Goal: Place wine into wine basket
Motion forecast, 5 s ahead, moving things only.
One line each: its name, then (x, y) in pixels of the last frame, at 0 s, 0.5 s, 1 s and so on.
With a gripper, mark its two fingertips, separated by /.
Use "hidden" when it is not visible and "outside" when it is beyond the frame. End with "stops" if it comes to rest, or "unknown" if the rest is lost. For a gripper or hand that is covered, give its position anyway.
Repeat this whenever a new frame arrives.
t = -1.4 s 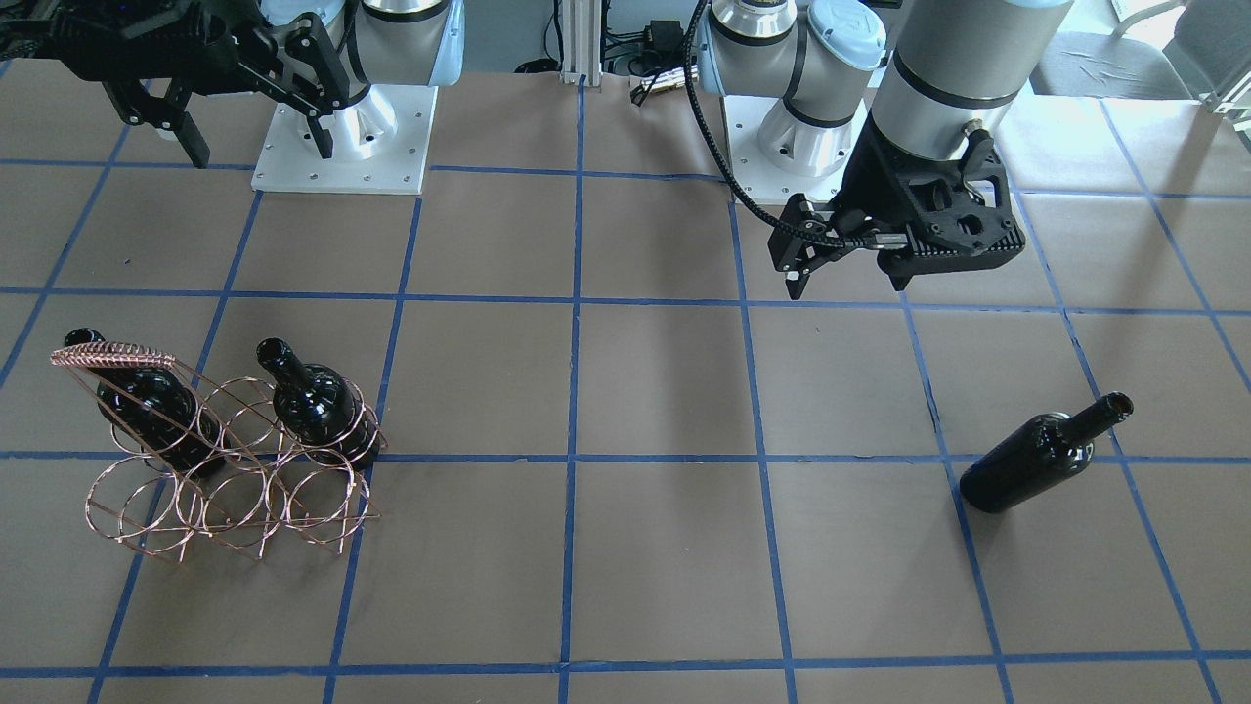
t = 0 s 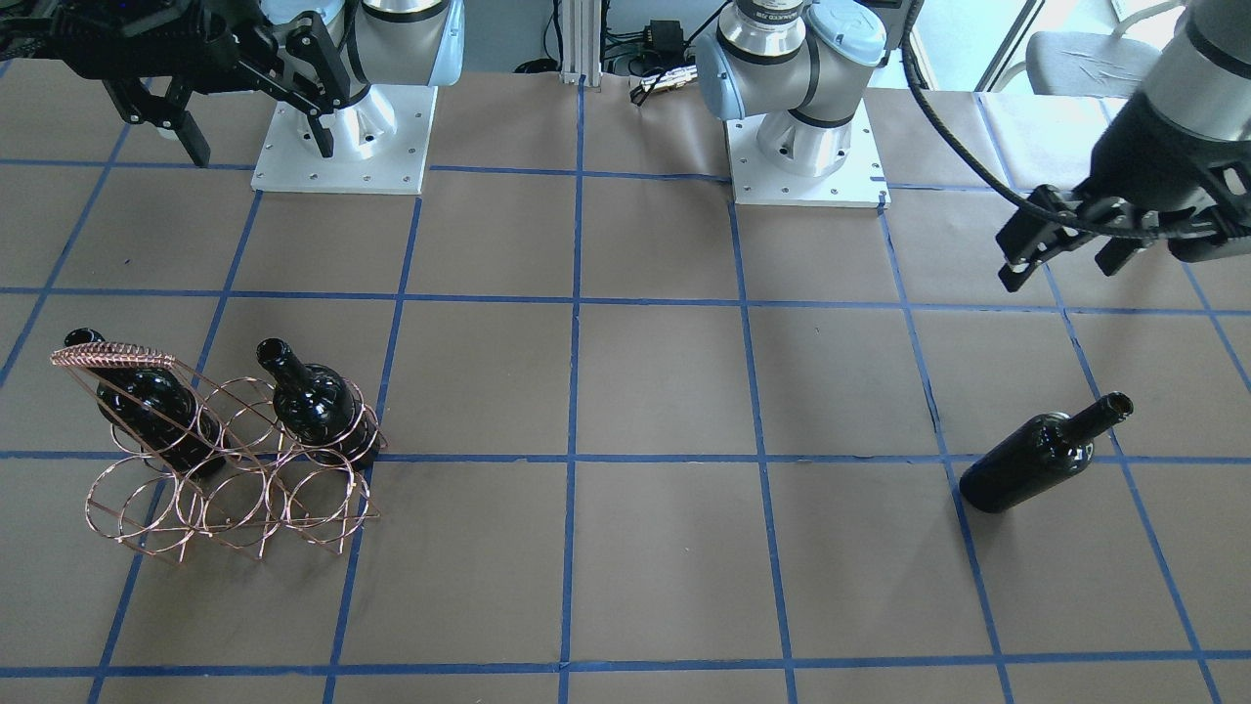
dark wine bottle: (1036, 458) (1036, 458) (1036, 458) (1036, 458) (1036, 458) (1036, 458) (1024, 445) (908, 388) (798, 343) (693, 304) (617, 278)
robot's left gripper: (1096, 270)/(1007, 285) (1164, 340)/(1081, 350) (1155, 412)/(1077, 421) (1116, 419)/(1047, 424) (1113, 418)/(1050, 418) (1097, 419)/(1069, 418) (1089, 408)/(1061, 408) (965, 347)/(937, 348) (750, 272)/(722, 276) (659, 230)/(633, 233) (635, 220)/(608, 223)

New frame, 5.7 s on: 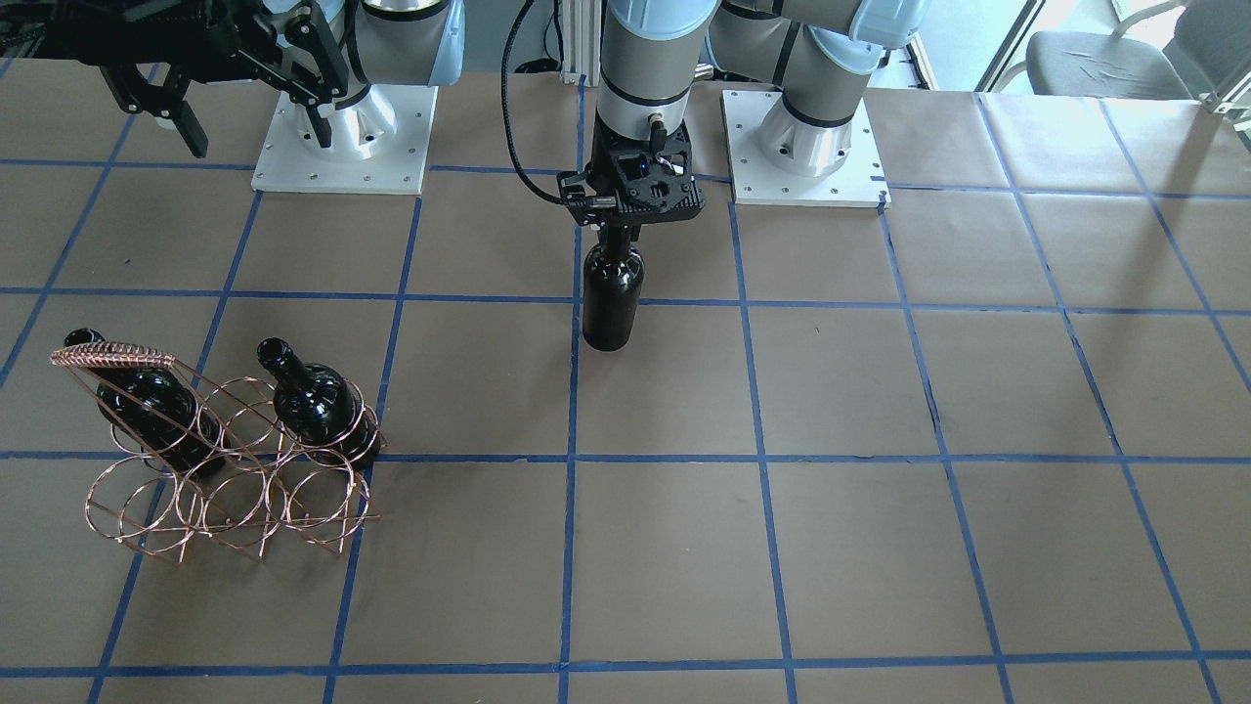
robot's left gripper: (630, 235)/(603, 238) (631, 238)/(602, 241) (669, 227)/(592, 238) (779, 258)/(696, 272) (906, 285)/(818, 295) (922, 266)/(831, 268) (939, 244)/(849, 239) (1056, 280)/(961, 287) (992, 287)/(894, 304) (944, 276)/(849, 285) (921, 274)/(831, 276)
robot's right gripper: (326, 148)/(212, 158) (327, 148)/(214, 158) (330, 152)/(218, 161) (356, 153)/(247, 159) (484, 148)/(382, 144) (609, 184)/(517, 179) (652, 230)/(567, 226) (649, 242)/(571, 238) (643, 242)/(569, 238) (636, 242)/(586, 240) (635, 240)/(594, 240)

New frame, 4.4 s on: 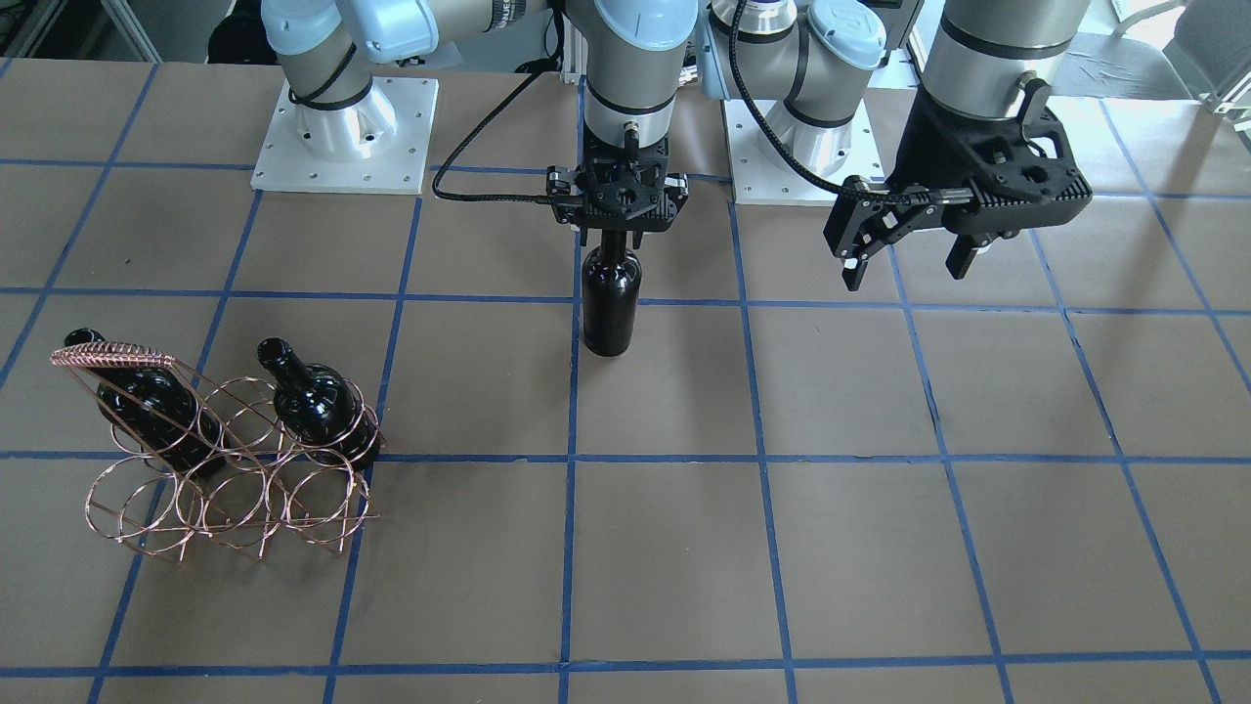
dark wine bottle: (610, 293) (611, 295) (613, 296) (597, 294) (511, 278) (360, 244) (257, 254) (205, 294) (191, 345) (196, 363) (201, 370)
robot's left gripper: (949, 275)/(854, 286) (920, 276)/(830, 278) (930, 269)/(839, 273) (931, 269)/(840, 273) (926, 261)/(836, 266) (899, 259)/(809, 270) (890, 275)/(796, 274) stops
robot's right gripper: (636, 242)/(584, 240) (636, 240)/(593, 240) (630, 241)/(601, 241) (624, 233)/(595, 232) (519, 209)/(488, 209) (352, 176)/(317, 178) (221, 167)/(184, 169) (160, 226)/(120, 226) (155, 279)/(115, 280) (157, 298)/(118, 299) (162, 309)/(123, 310)

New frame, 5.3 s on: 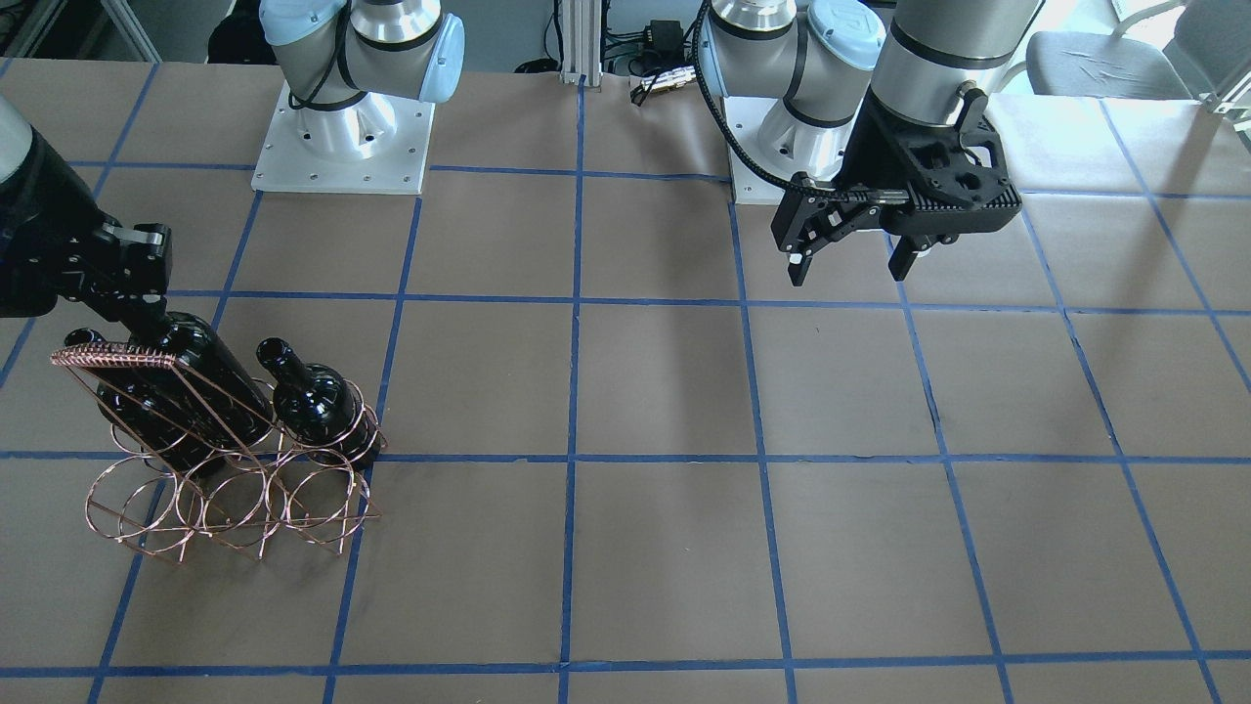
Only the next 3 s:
dark wine bottle: (203, 374) (213, 383) (223, 392) (231, 399) stops
robot's right gripper: (162, 314)/(124, 315) (177, 335)/(141, 337) (207, 349)/(173, 351) (220, 357)/(187, 358) (224, 363)/(159, 366) (245, 284)/(130, 290) (316, 227)/(195, 239)

